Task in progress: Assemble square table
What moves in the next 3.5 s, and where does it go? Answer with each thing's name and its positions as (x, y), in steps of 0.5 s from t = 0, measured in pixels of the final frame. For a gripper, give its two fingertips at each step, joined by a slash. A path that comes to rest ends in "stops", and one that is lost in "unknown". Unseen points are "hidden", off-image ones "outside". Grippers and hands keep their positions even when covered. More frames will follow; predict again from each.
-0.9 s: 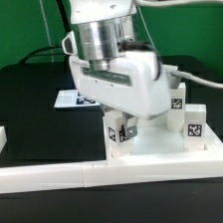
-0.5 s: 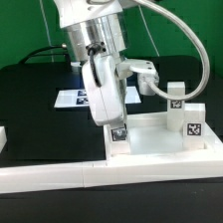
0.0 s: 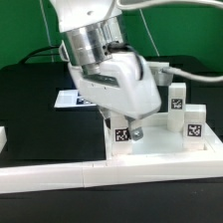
white table leg with tags: (122, 134) (122, 134) (119, 133) (112, 131) (123, 134) (121, 134) stops
white square tabletop: (159, 139) (159, 139) (159, 139) (153, 136) (159, 139) stops
white table leg with tags: (194, 129) (194, 129) (194, 129) (187, 126) (195, 129) stops
white table leg with tags: hidden (116, 111) (116, 111) (113, 109) (117, 111) hidden hidden (116, 111)
gripper: (114, 129)/(134, 137) (106, 129)/(143, 129) (99, 132)/(130, 131) (109, 131)/(123, 132) (124, 133)/(127, 140) (127, 134)/(123, 142) (127, 132)/(121, 144) (135, 78)/(128, 91)

